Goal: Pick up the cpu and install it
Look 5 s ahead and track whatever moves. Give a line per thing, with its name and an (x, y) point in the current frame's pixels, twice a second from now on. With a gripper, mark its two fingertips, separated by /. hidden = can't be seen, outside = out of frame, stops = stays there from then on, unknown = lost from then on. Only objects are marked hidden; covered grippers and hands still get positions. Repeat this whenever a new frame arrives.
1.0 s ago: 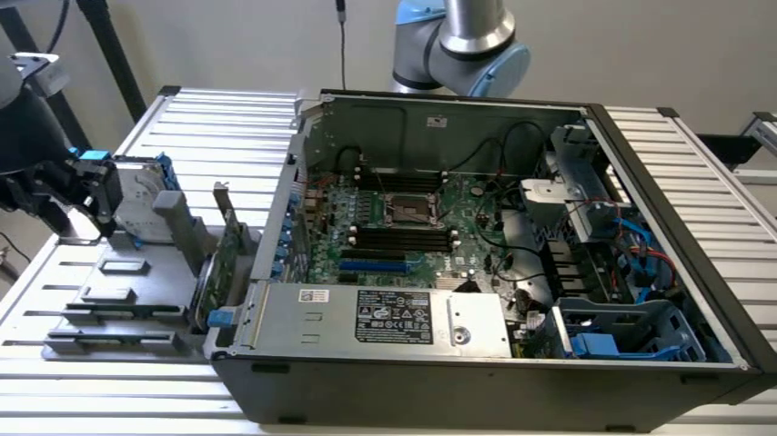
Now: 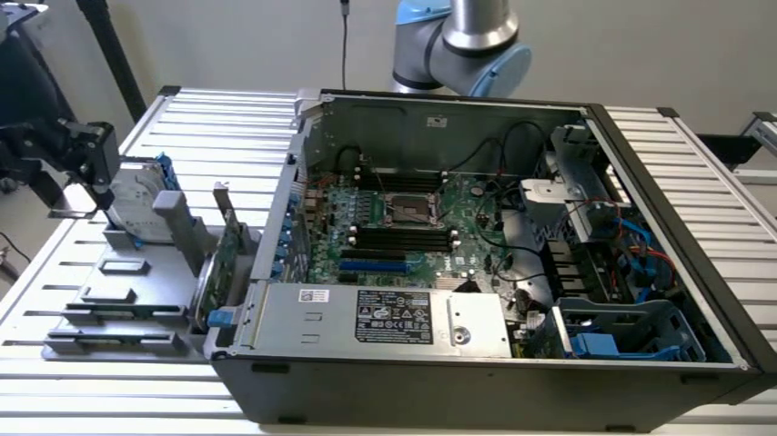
square silver CPU: (76, 201) (90, 194) (103, 187) (116, 180) (129, 174) (147, 172) (167, 171) (189, 170) (212, 168) (232, 165) (252, 162)
gripper: (111, 204)/(69, 203) (112, 189)/(68, 187) (121, 181)/(76, 180) (138, 179)/(93, 178) (158, 178)/(114, 176) (178, 176)/(135, 175) (199, 175)/(156, 173) (221, 173)/(178, 172) (241, 172)/(199, 170) (261, 169)/(219, 168) (280, 166)/(238, 164)

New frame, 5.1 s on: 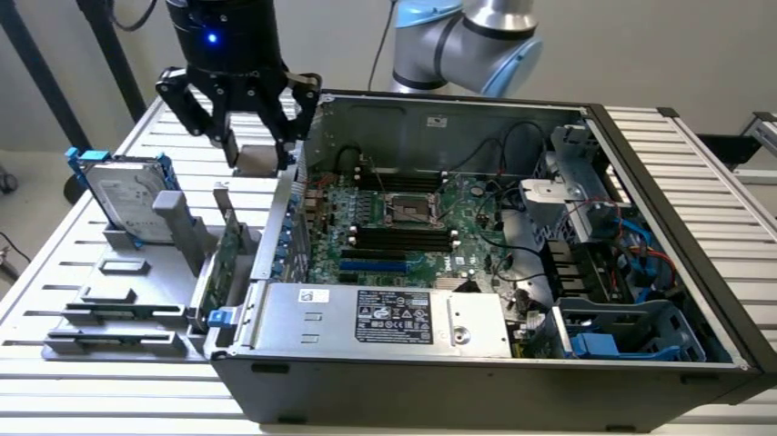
square silver CPU: (256, 161) (272, 155) (287, 148) (302, 142) (317, 135) (334, 130) (353, 128) (372, 130) (391, 132) (406, 137) (417, 143)
gripper: (283, 165)/(241, 164) (301, 161)/(260, 160) (316, 157)/(275, 155) (327, 149)/(287, 148) (339, 142)/(300, 140) (354, 136)/(316, 135) (372, 136)/(336, 134) (390, 136)/(355, 135) (407, 139)/(373, 137) (424, 143)/(390, 142) (436, 149)/(403, 148)

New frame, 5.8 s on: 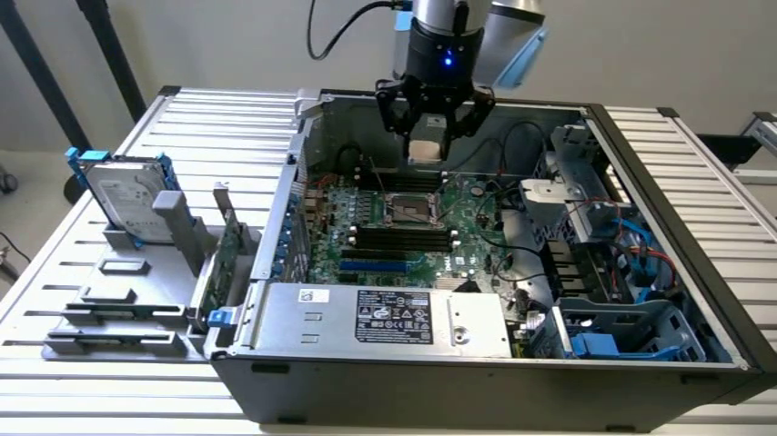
square silver CPU: (425, 151) (424, 156) (422, 162) (419, 168) (415, 172) (413, 175) (413, 177) stops
gripper: (440, 158)/(407, 157) (439, 163)/(407, 162) (438, 169)/(406, 167) (434, 174)/(403, 172) (430, 178)/(399, 177) (428, 181)/(397, 180) (427, 183)/(397, 182) (427, 185)/(397, 184) stops

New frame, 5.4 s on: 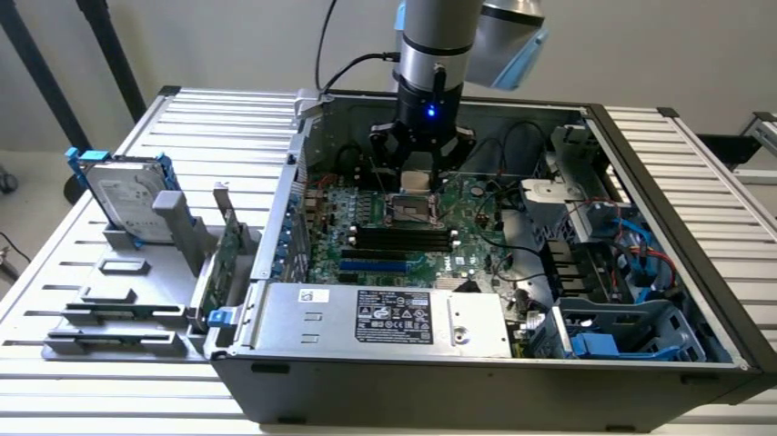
gripper: (429, 188)/(400, 187) (429, 189)/(400, 188) (430, 191)/(400, 188) (430, 193)/(401, 188) (430, 196)/(402, 189) (430, 199)/(402, 190) (430, 202)/(403, 192) (429, 204)/(404, 193) stops

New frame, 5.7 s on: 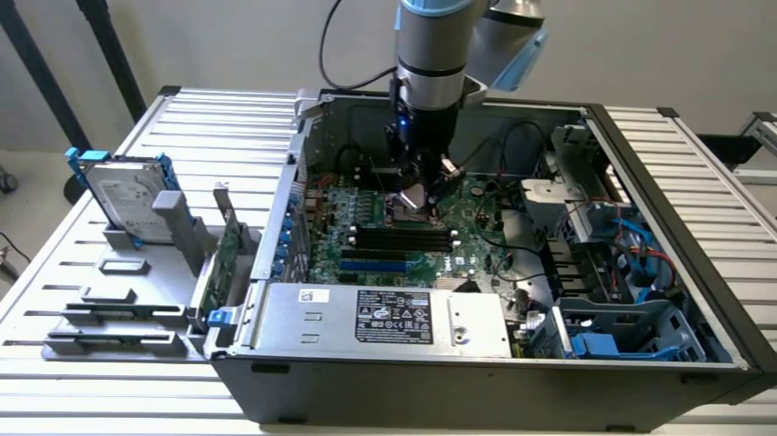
gripper: (427, 210)/(409, 193) (427, 211)/(410, 193) (426, 212)/(411, 193) (425, 212)/(412, 194) (424, 213)/(413, 194) (423, 214)/(414, 194) (422, 215)/(415, 195) (420, 215)/(415, 195) (416, 216)/(412, 196) (410, 215)/(408, 195) (410, 212)/(408, 192)

